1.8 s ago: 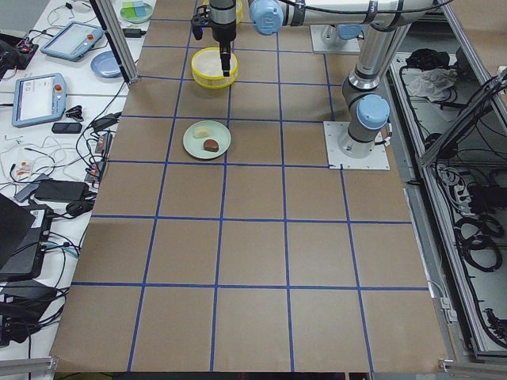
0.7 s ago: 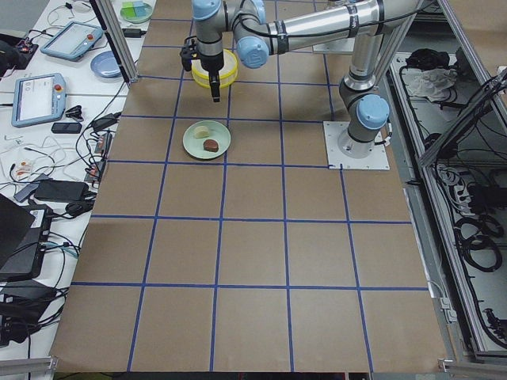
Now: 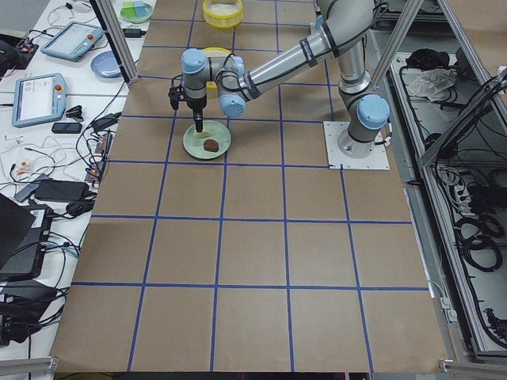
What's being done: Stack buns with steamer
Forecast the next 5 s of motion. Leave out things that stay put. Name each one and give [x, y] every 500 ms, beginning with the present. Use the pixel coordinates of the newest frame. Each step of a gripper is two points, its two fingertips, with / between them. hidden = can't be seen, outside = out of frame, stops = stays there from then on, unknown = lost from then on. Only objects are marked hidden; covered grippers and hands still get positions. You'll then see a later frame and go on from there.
pale yellow bun: [201, 132] [201, 132] [202, 125] [203, 102] [205, 80] [206, 63] [205, 66] [205, 67] [205, 67] hidden hidden
yellow steamer tier: [223, 12] [223, 12] [223, 11] [222, 7] [222, 4] [222, 1] [224, 0] [224, 1] [224, 4] [218, 21] [213, 38]
left gripper: [199, 132]/[200, 125] [200, 137]/[201, 128] [201, 133]/[203, 123] [204, 109]/[205, 100] [206, 84]/[207, 77] [209, 66]/[209, 60] [211, 67]/[209, 61] [211, 72]/[209, 65] [208, 79]/[208, 71] [210, 109]/[210, 101] [212, 135]/[212, 128]

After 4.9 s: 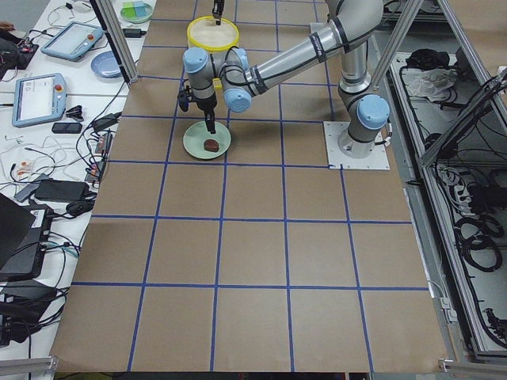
brown bun: [211, 146] [211, 146] [211, 146] [210, 145] [205, 139] [202, 127] [204, 93] [205, 60] [205, 53] [204, 55] [204, 57]
yellow steamer tier: [213, 36] [213, 43] [213, 49] [213, 54] stops
left gripper: [212, 134]/[212, 127] [213, 140]/[212, 132] [213, 146]/[213, 138] [212, 150]/[213, 141] [205, 143]/[206, 136] [200, 130]/[202, 123] [204, 97]/[205, 90] [207, 64]/[208, 56] [210, 55]/[210, 48] [212, 56]/[211, 49] [212, 61]/[211, 54]
right gripper: [218, 25]/[218, 21] [218, 30]/[218, 26] [218, 36]/[218, 32] [218, 41]/[218, 37] [216, 42]/[216, 38] [215, 44]/[215, 39] outside outside outside outside outside

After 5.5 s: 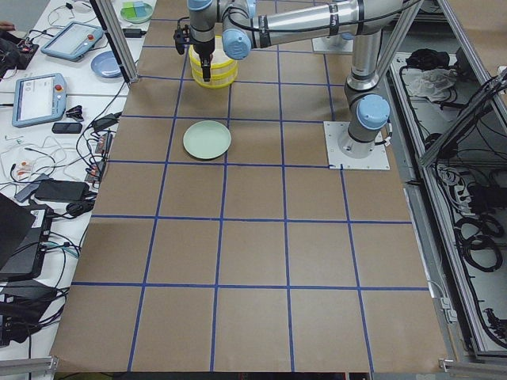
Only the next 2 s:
left gripper: [207, 82]/[207, 74] [215, 78]/[215, 71] [223, 75]/[223, 68] [230, 73]/[230, 66] [230, 75]/[230, 69]

